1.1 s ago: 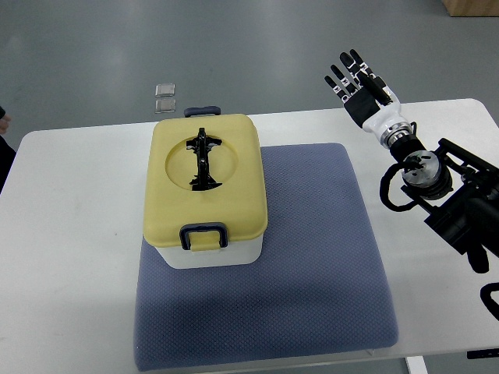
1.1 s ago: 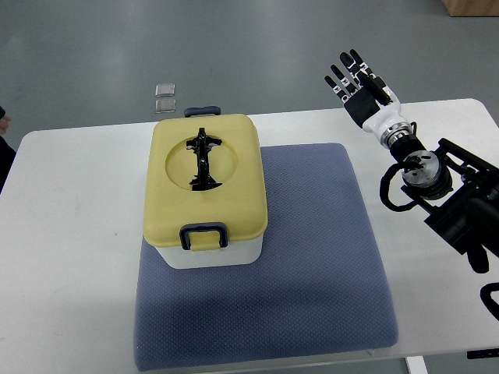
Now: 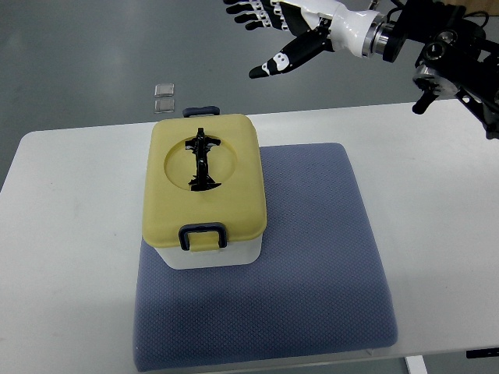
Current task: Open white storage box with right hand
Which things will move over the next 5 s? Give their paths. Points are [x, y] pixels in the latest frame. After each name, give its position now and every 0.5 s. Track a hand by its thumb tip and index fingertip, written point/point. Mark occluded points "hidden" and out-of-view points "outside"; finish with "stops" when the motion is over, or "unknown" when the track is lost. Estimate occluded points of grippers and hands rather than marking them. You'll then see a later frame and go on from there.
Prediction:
yellow lid with black handle: [205, 179] [205, 179] [205, 179] [205, 179] [204, 178] [192, 162] [235, 139] [331, 136] [353, 192] [322, 218] [329, 223]
white and black robot hand: [250, 75]/[227, 2] [243, 113]/[200, 59] [235, 152]/[173, 116] [219, 159]/[163, 134] [209, 153]/[173, 148] [203, 130]/[171, 131] [247, 104]/[214, 104] [346, 101]/[315, 101] [367, 164]/[340, 164] [338, 191]/[304, 185] [342, 187]/[282, 151]

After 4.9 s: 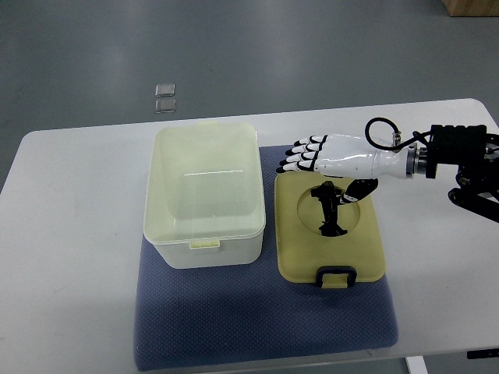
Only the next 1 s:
white and black robot hand: [342, 200]/[278, 170] [343, 132]/[299, 76] [342, 58]/[338, 21]

